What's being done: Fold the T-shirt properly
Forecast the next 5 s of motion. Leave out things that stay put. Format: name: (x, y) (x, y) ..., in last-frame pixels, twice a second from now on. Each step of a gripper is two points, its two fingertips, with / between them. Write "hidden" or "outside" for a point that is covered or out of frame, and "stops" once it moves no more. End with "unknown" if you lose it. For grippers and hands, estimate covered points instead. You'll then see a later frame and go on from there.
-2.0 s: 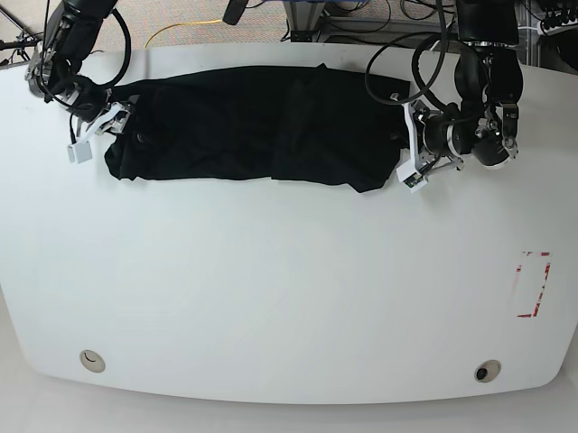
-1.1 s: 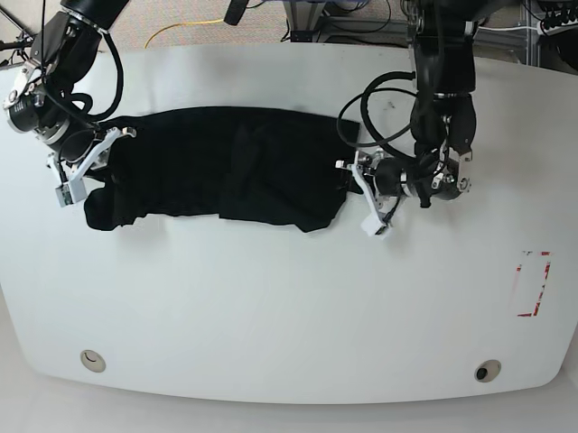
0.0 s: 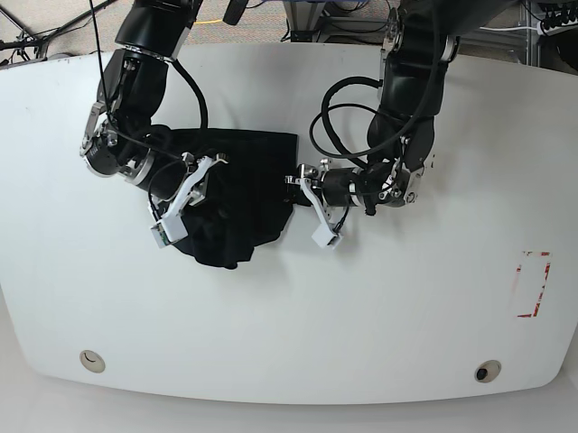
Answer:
black T-shirt: (228, 192) (228, 195) (228, 195) (228, 195) (228, 190) (228, 184) (228, 183) (228, 182) (228, 179) (265, 183) (284, 189)
robot's left gripper: (285, 201)/(278, 200) (286, 202)/(274, 200) (305, 220)/(292, 215) (393, 220)/(380, 213) (393, 200)/(380, 192) (388, 209)/(375, 200) (294, 193)/(283, 177) (232, 154)/(225, 134) (269, 163)/(261, 145) (307, 220)/(297, 205) (361, 256)/(350, 241)
robot's right gripper: (233, 217)/(228, 220) (282, 220)/(238, 243) (248, 197)/(207, 220) (251, 213)/(229, 224) (282, 166)/(267, 175) (286, 145)/(271, 157) (217, 192)/(199, 203) (196, 247)/(180, 255) (191, 216)/(181, 220) (227, 176)/(217, 181) (256, 175)/(246, 180)

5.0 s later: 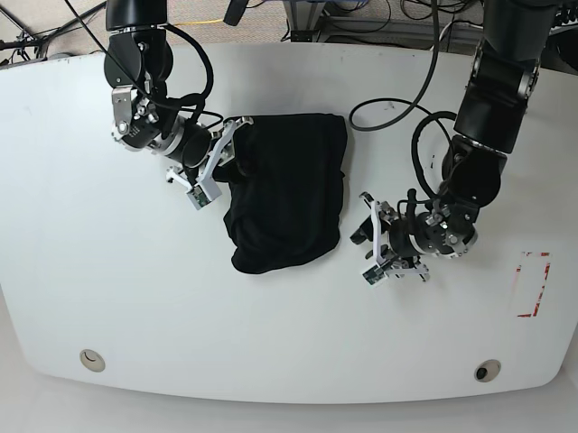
black T-shirt: (284, 189) (284, 189) (286, 189) (286, 189) (284, 191) (283, 192) (283, 192) (289, 198) (292, 200) (292, 201) (334, 204)
robot's left gripper: (361, 256)/(350, 241) (309, 203)/(296, 185) (305, 167)/(293, 151) (326, 160)/(314, 144) (314, 223)/(300, 207) (321, 258)/(305, 246) (316, 250)/(302, 241) (351, 274)/(336, 264) (324, 260)/(307, 250) (310, 247)/(266, 231) (325, 226)/(287, 208)
robot's right gripper: (256, 175)/(246, 180) (253, 215)/(243, 221) (265, 243)/(255, 247) (225, 270)/(215, 272) (200, 240)/(189, 243) (251, 178)/(241, 182) (273, 149)/(263, 153) (256, 142)/(246, 147) (237, 165)/(226, 171) (232, 171)/(221, 176) (210, 178)/(199, 182)

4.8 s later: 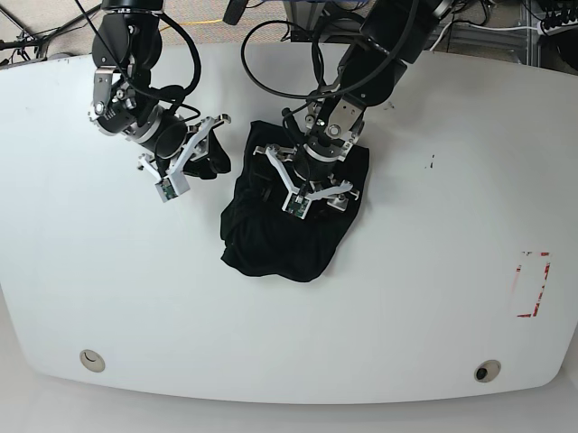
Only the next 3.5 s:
black T-shirt: (292, 201) (396, 209) (507, 182) (575, 161) stops
robot's left gripper: (311, 223)/(271, 206) (408, 225)/(371, 211) (545, 191)/(510, 180) outside/(565, 177) (561, 244)/(525, 231) (480, 196)/(444, 184) (452, 65)/(416, 56) outside
robot's right gripper: (229, 173)/(218, 178) (179, 185)/(167, 187) (168, 184)/(156, 186) (170, 177)/(158, 179) (161, 192)/(149, 194) (160, 169)/(147, 171) (175, 70)/(162, 72) outside

